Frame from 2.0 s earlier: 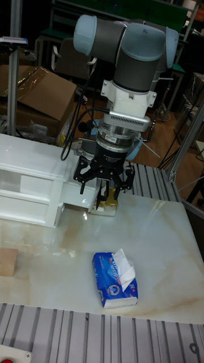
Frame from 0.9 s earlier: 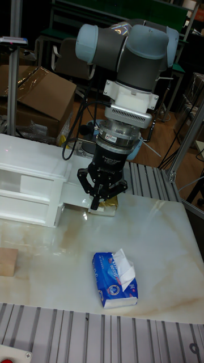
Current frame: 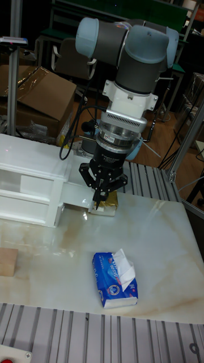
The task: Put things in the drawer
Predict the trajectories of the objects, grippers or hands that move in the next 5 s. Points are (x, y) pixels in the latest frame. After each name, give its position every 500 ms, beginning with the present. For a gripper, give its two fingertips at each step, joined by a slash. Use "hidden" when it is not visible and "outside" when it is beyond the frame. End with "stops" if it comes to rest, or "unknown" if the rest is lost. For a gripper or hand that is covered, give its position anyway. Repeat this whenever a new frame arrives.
black two-finger gripper: (94, 201)/(98, 202) (90, 204)/(92, 204) (88, 208)/(91, 209) (86, 210)/(89, 211) (84, 210)/(87, 211) (84, 210)/(87, 211) (84, 210)/(87, 211) (85, 210)/(88, 211) (85, 211)/(88, 212) (71, 215)/(74, 215) (64, 219)/(67, 220)

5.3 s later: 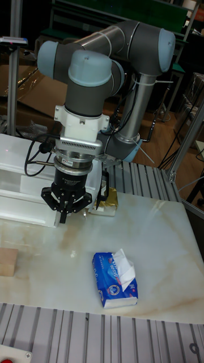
black two-finger gripper: (61, 222)/(64, 223) (55, 224)/(58, 225) (40, 231)/(43, 232) (24, 240)/(27, 240) (9, 250)/(10, 251) (0, 257)/(1, 258) (3, 255)/(5, 256) (3, 254)/(7, 255) (1, 253)/(7, 254) (0, 252)/(9, 255) (0, 252)/(12, 255)

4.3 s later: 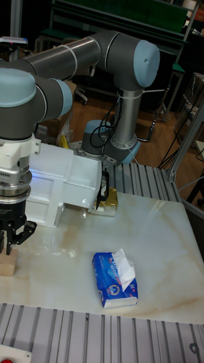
wooden block: (6, 262) (6, 262) (6, 262) (6, 262) (6, 262) (6, 262) (6, 262) (6, 262) (6, 262) (7, 259) (7, 249)
black two-finger gripper: (0, 252)/(8, 255) (0, 252)/(11, 255) (0, 252)/(15, 255) (0, 252)/(20, 255) (0, 253)/(21, 255) (0, 256)/(20, 258) (0, 258)/(20, 260) (0, 260)/(21, 263) (0, 262)/(20, 265) (0, 259)/(18, 262) (0, 249)/(17, 255)

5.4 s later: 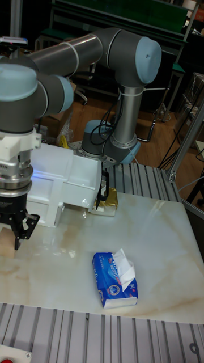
wooden block: (6, 243) (23, 227) (45, 213) (59, 205) (64, 207) (69, 203) (78, 184) (82, 178) (86, 171) (87, 170) (87, 168)
black two-finger gripper: (0, 243)/(16, 249) (11, 227)/(34, 233) (33, 211)/(56, 218) (47, 203)/(70, 210) (52, 206)/(77, 211) (57, 202)/(82, 205) (67, 183)/(90, 186) (72, 176)/(94, 179) (76, 169)/(97, 172) (77, 167)/(98, 170) (77, 165)/(98, 168)

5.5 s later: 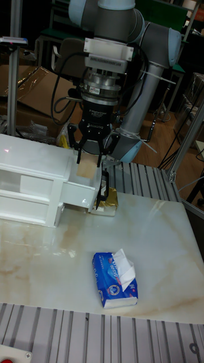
wooden block: (87, 166) (85, 168) (84, 170) (84, 174) (85, 176) (86, 176) stops
black two-finger gripper: (78, 163)/(98, 167) (75, 165)/(95, 169) (75, 168)/(94, 171) (76, 171)/(95, 175) (76, 173)/(96, 176) (77, 173)/(96, 176) (78, 173)/(96, 176) stops

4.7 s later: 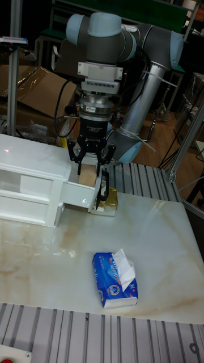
wooden block: (88, 176) (87, 176) (86, 177) (86, 177) (85, 183) (85, 187) stops
black two-finger gripper: (79, 174)/(98, 176) (78, 175)/(97, 177) (77, 175)/(96, 177) (77, 175)/(96, 177) (76, 174)/(95, 176) (76, 172)/(95, 174) (78, 167)/(90, 168) (84, 161)/(88, 162) (95, 163)/(97, 164) (106, 170)/(109, 171) (110, 176)/(112, 176)

